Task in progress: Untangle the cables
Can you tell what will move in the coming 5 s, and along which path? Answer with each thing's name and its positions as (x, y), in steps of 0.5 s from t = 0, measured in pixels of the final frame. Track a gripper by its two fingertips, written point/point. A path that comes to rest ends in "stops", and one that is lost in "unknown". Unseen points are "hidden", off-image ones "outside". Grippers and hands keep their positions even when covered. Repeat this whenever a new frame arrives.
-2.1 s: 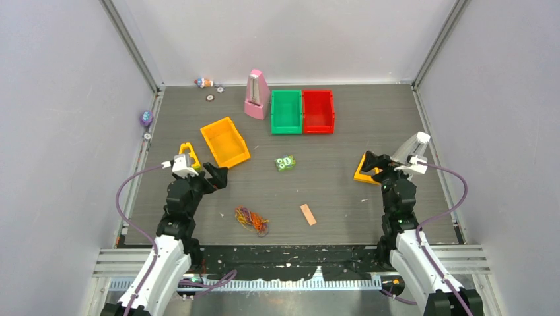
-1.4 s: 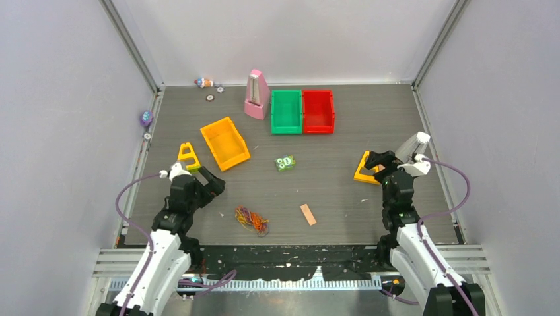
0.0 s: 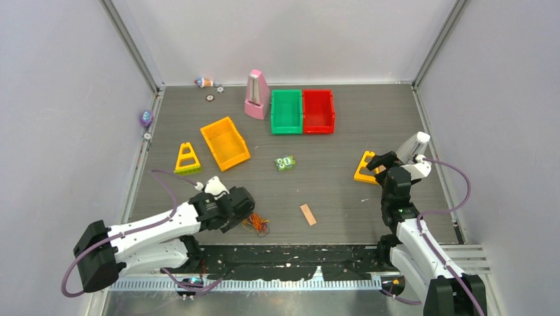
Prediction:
tangled bundle of orange, yellow and purple cables: (252, 221) (256, 218) (265, 206) (271, 185) (278, 172) (279, 172) (281, 172) (277, 167) (272, 161) (277, 166) (283, 171)
robot's left gripper: (233, 222)/(248, 211) (251, 214)/(252, 213) (257, 196)/(257, 195) (268, 177)/(268, 177) (272, 168)/(273, 168) (272, 168)/(273, 168) (277, 167)/(278, 167) (264, 163)/(264, 163) (247, 161)/(248, 161) (271, 166)/(272, 167) (283, 170)/(283, 171)
robot's right gripper: (376, 157)/(392, 173) (370, 158)/(388, 172) (350, 156)/(369, 165) (323, 158)/(343, 158) (305, 160)/(322, 157) (294, 171)/(305, 164) (281, 176)/(286, 171) (297, 161)/(298, 160) (324, 155)/(325, 155) (287, 175)/(301, 164) (279, 179)/(287, 168)

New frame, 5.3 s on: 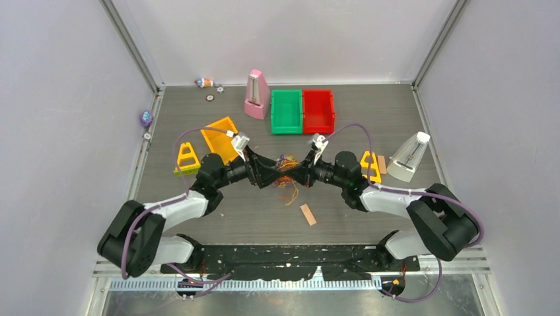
tangled bundle of orange, yellow and purple cables: (287, 175) (289, 173) (290, 171) (292, 172) (294, 174) (292, 171) (296, 164) (298, 159) (287, 165) (277, 171) (275, 176)
robot's left gripper: (276, 163)/(284, 172) (268, 164)/(280, 170) (283, 173)/(283, 173) (278, 170)/(279, 171) (276, 168)/(289, 178) (279, 168)/(293, 178) (274, 165)/(274, 166) (256, 161)/(256, 161) (256, 163)/(257, 163) (249, 162)/(266, 165) (259, 170)/(260, 170)
robot's right gripper: (285, 172)/(286, 171) (288, 169)/(289, 168) (287, 170)/(292, 165) (293, 166)/(294, 165) (292, 166)/(293, 166) (288, 170)/(289, 169) (310, 158)/(311, 157) (334, 155)/(335, 155) (300, 167)/(318, 160) (287, 173)/(302, 163) (285, 172)/(299, 163)

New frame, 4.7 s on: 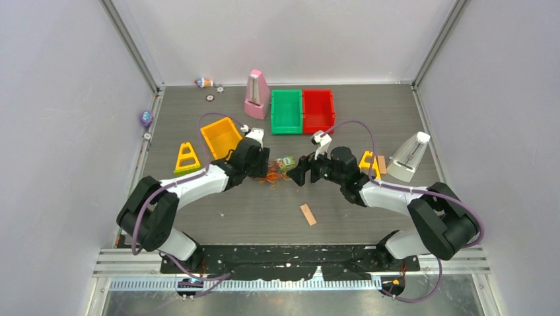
tangled bundle of orange, yellow and purple cables: (273, 174) (277, 178) (280, 182) (284, 183) (292, 178) (296, 175) (298, 175) (296, 175) (293, 169) (300, 166) (294, 169)
robot's left gripper: (251, 165)/(265, 168) (264, 172)/(265, 172) (272, 172)/(272, 172) (260, 163)/(277, 170) (253, 164)/(269, 167) (266, 170)/(280, 172) (281, 172)/(283, 172) (282, 171)/(284, 172) (261, 162)/(262, 162) (241, 162)/(242, 162) (257, 163)/(275, 168)
robot's right gripper: (287, 173)/(302, 164) (284, 174)/(298, 164) (276, 179)/(285, 170) (281, 175)/(281, 174) (294, 163)/(295, 163) (298, 163)/(298, 162) (289, 166)/(300, 163) (294, 173)/(298, 171) (318, 160)/(319, 160) (330, 159)/(331, 159) (307, 163)/(308, 163)

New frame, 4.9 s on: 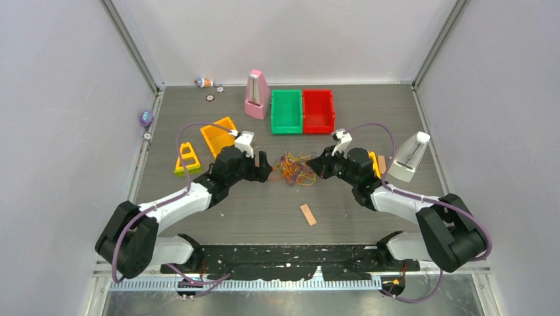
tangled bundle of orange, yellow and purple cables: (294, 169) (292, 171) (287, 169) (281, 163) (279, 163) (280, 165) (276, 170) (282, 164) (287, 164) (288, 173) (290, 171)
robot's left gripper: (253, 163)/(271, 168) (279, 159)/(291, 164) (263, 164)/(264, 164) (243, 159)/(244, 159) (259, 162)/(259, 162) (267, 162)/(268, 162) (273, 165)/(274, 165) (246, 158)/(246, 158) (240, 159)/(262, 160) (276, 162)/(286, 166) (268, 157)/(269, 157)
robot's right gripper: (308, 162)/(309, 162) (302, 166)/(302, 166) (312, 164)/(313, 163) (327, 156)/(329, 156) (310, 160)/(328, 158) (293, 169)/(308, 160) (278, 174)/(293, 162) (298, 160)/(299, 160) (297, 163)/(298, 162) (287, 171)/(288, 171) (302, 157)/(303, 156)

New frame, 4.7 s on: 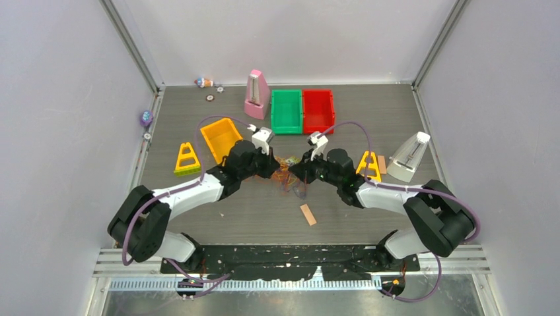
tangled bundle of orange, yellow and purple cables: (287, 176) (292, 165) (287, 172) (281, 182) (278, 185) (278, 184) (276, 183) (273, 183) (269, 186) (275, 180) (281, 174)
robot's left gripper: (278, 163)/(278, 164) (243, 154)/(244, 154) (251, 160)/(259, 161) (258, 158)/(277, 165) (255, 162)/(277, 169) (263, 172)/(282, 176) (269, 176)/(270, 176) (266, 172)/(267, 172) (266, 171)/(267, 171) (256, 168)/(269, 171) (256, 168)/(276, 175)
robot's right gripper: (291, 168)/(291, 167) (323, 152)/(324, 152) (295, 167)/(296, 166) (282, 174)/(291, 164) (294, 160)/(308, 153) (299, 161)/(314, 156) (287, 169)/(300, 162) (274, 181)/(286, 172) (272, 184)/(279, 178) (286, 176)/(286, 176) (290, 169)/(291, 169)

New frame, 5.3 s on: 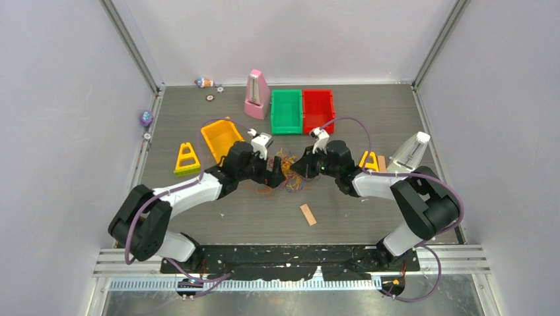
tangled bundle of orange, yellow and purple cables: (283, 173) (284, 172) (284, 166) (289, 159) (293, 160) (295, 164) (294, 170) (294, 171) (295, 167) (295, 167) (291, 173)
robot's left gripper: (265, 168)/(285, 177) (271, 173)/(287, 180) (270, 170)/(271, 170) (240, 162)/(240, 162) (235, 163)/(236, 163) (235, 166)/(236, 166) (267, 170)/(267, 170) (272, 169)/(273, 170) (234, 162)/(235, 162) (235, 159)/(236, 159) (217, 166)/(221, 165)
robot's right gripper: (292, 167)/(292, 167) (291, 168)/(292, 168) (296, 165)/(297, 165) (340, 159)/(341, 159) (357, 159)/(358, 159) (349, 154)/(362, 160) (288, 174)/(303, 162) (281, 173)/(282, 171) (330, 156)/(331, 156) (353, 156)/(354, 156) (375, 159)/(376, 160)

